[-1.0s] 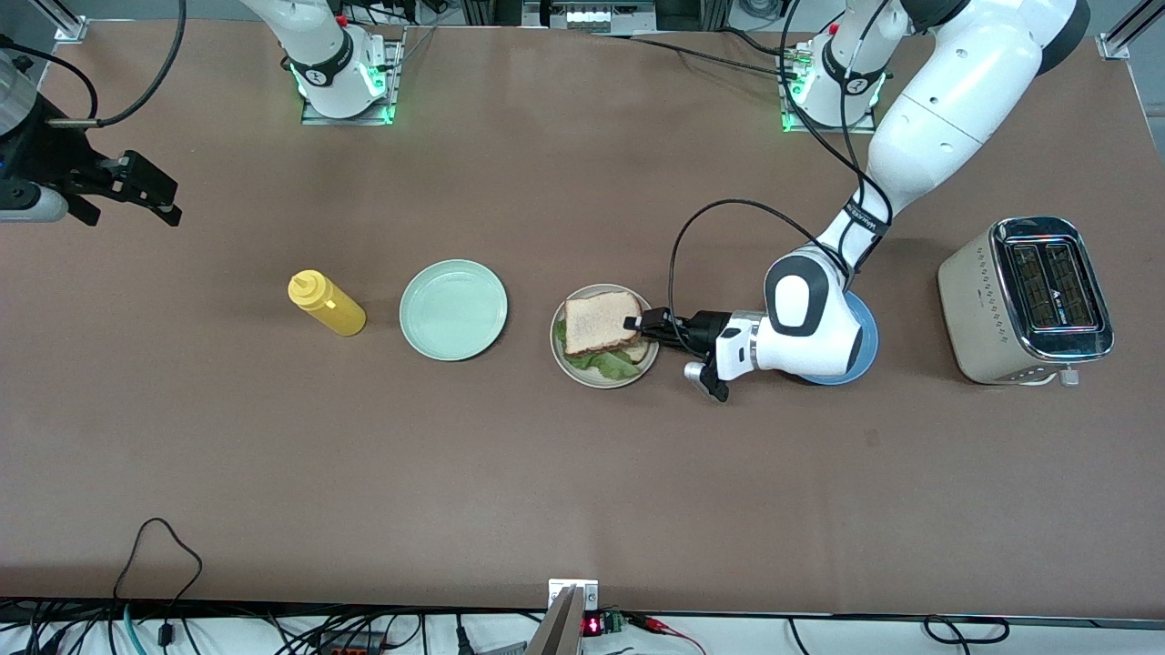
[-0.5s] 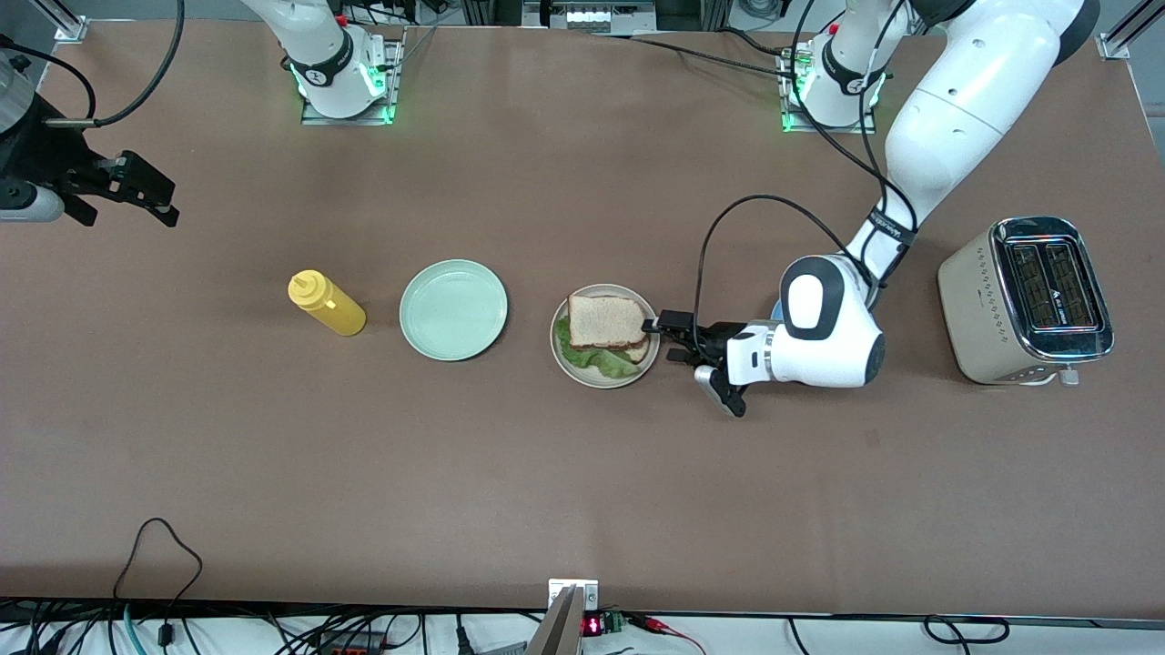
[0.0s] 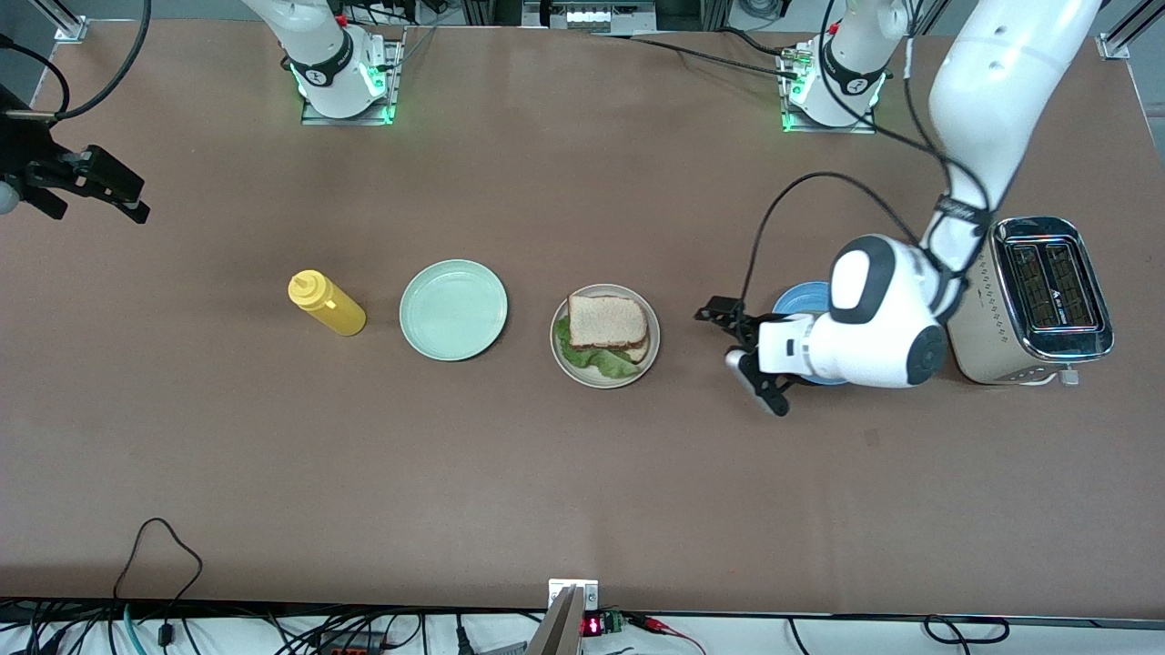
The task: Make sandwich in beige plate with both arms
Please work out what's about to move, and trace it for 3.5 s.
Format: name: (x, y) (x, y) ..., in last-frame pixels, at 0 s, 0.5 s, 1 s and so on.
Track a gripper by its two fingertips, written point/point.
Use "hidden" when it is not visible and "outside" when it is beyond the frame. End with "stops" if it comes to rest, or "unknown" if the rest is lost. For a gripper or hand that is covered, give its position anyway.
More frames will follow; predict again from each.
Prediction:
robot's left gripper: (698, 315)/(726, 350) (809, 291)/(850, 331) (924, 264)/(983, 302) (967, 233)/(1046, 248) (963, 230)/(1038, 243) stops
robot's right gripper: (66, 214)/(142, 218) (61, 213)/(137, 218) (68, 211)/(144, 215) (74, 219)/(149, 223) (77, 234)/(151, 238) (76, 234)/(149, 239) stops

